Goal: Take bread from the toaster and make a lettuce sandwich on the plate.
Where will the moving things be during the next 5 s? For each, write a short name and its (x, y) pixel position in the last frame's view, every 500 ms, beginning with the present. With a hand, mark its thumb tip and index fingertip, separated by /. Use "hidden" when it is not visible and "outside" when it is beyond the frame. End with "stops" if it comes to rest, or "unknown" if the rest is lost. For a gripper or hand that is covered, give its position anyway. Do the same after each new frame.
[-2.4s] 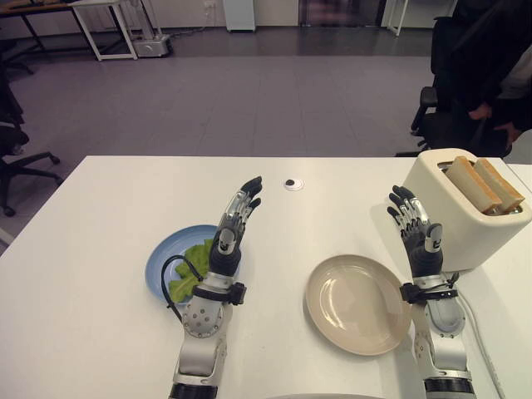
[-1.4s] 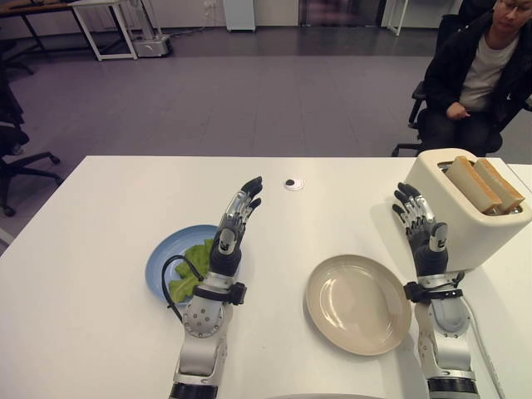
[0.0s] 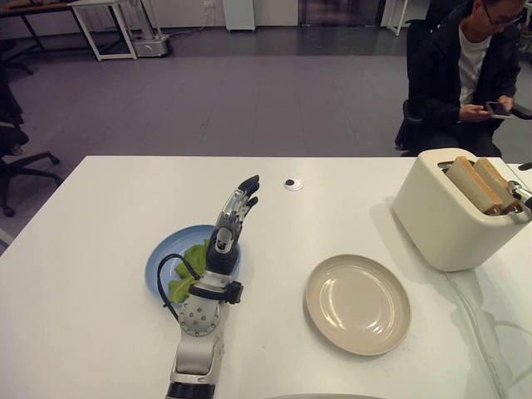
white bread slice: (494, 190) (494, 190) (493, 188) (508, 159) (434, 181) (376, 277) (358, 302) stops
green lettuce leaf: (199, 270) (199, 270) (199, 270) (199, 270) (199, 270) (199, 270) (199, 270) (198, 270) (206, 273) (278, 287) (349, 301)
left robot hand: (224, 231)/(256, 176) (224, 230)/(256, 176) (222, 230)/(255, 175) (222, 230)/(255, 175) (224, 230)/(257, 175) (226, 230)/(259, 175) (211, 225)/(240, 170) (215, 247)/(201, 216) (219, 271)/(212, 245) (289, 291)/(291, 255) (358, 310)/(371, 264)
right robot hand: (510, 184)/(519, 168) (503, 188)/(510, 173) (499, 202)/(504, 177) outside (446, 180)/(443, 148) (388, 263)/(382, 242) (383, 262)/(355, 237) (419, 213)/(375, 177) (431, 204)/(386, 171) (435, 199)/(391, 167) (439, 194)/(397, 163)
human hand on the left: (484, 107)/(490, 114) (476, 111)/(483, 116) (477, 111)/(484, 116) (476, 109)/(483, 118) (476, 112)/(482, 121) (475, 112)/(481, 121) stops
human hand on the right: (501, 101)/(500, 112) (471, 106)/(478, 114) (476, 108)/(481, 115) (479, 108)/(481, 117) (479, 111)/(480, 119) (477, 111)/(479, 119) stops

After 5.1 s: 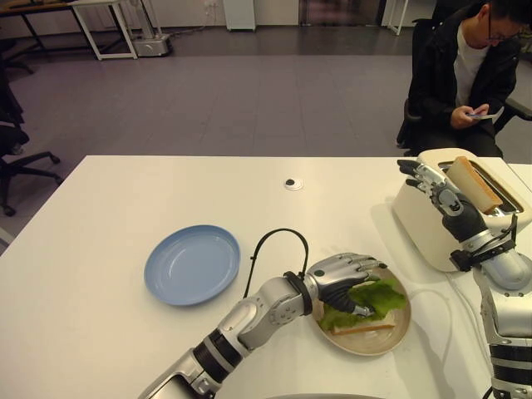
white bread slice: (357, 303) (357, 303) (357, 303) (357, 303) (357, 303) (357, 303) (357, 304) (354, 302) (351, 299) (346, 286) (332, 233)
white bread slice: (471, 190) (471, 190) (471, 190) (479, 176) (436, 143) (365, 302) (357, 289) (354, 287) (351, 285) (346, 273) (332, 220)
green lettuce leaf: (363, 303) (376, 313) (376, 313) (376, 313) (376, 313) (376, 313) (377, 313) (373, 310) (370, 306) (364, 292) (349, 235)
beige plate: (358, 304) (358, 304) (358, 304) (358, 304) (358, 304) (358, 304) (358, 306) (355, 302) (352, 299) (347, 285) (334, 230)
left robot hand: (372, 313)/(387, 266) (377, 310)/(382, 258) (292, 219)/(293, 181) (295, 222)/(293, 180) (299, 224)/(298, 178) (303, 226)/(302, 178) (305, 230)/(304, 182) (309, 274)/(311, 242) (312, 317)/(317, 301) (315, 334)/(321, 328) (316, 248)/(314, 224)
right robot hand: (440, 193)/(398, 162) (485, 155)/(502, 110) (465, 194)/(484, 175) (480, 180)/(500, 161) (471, 139)/(480, 111) (366, 278)/(353, 263) (374, 261)/(342, 251) (380, 299)/(356, 290) (385, 338)/(371, 328) (390, 348)/(381, 336) (389, 248)/(372, 222)
human hand on the left: (472, 110)/(478, 120) (472, 111)/(477, 121) (474, 111)/(477, 123) (471, 111)/(478, 124) outside (471, 111)/(478, 123) (473, 110)/(478, 123) (470, 113)/(476, 125) (467, 117)/(474, 128) (465, 118)/(473, 129) (468, 112)/(475, 123)

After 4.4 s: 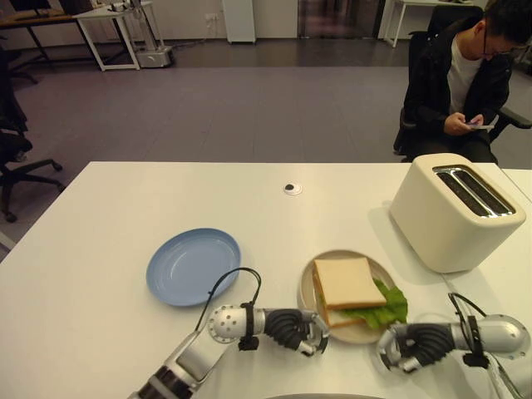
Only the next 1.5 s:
white bread slice: (348, 297) (335, 244) (326, 212) (326, 212)
white bread slice: (348, 283) (335, 231) (326, 199) (326, 199)
green lettuce leaf: (367, 303) (352, 247) (342, 213) (342, 213)
beige plate: (350, 296) (336, 241) (328, 208) (327, 208)
left robot hand: (315, 352)/(322, 349) (316, 265)/(316, 245) (276, 215)/(281, 182) (215, 218)/(234, 181)
right robot hand: (390, 368)/(382, 359) (389, 268)/(374, 245) (406, 212)/(382, 181) (431, 219)/(402, 187)
human hand on the left: (465, 120)/(472, 130) (467, 113)/(475, 124) (469, 109)/(476, 121) (469, 109)/(476, 121)
human hand on the right: (471, 122)/(474, 128) (475, 117)/(478, 122) (477, 114)/(480, 119) (476, 113)/(480, 120)

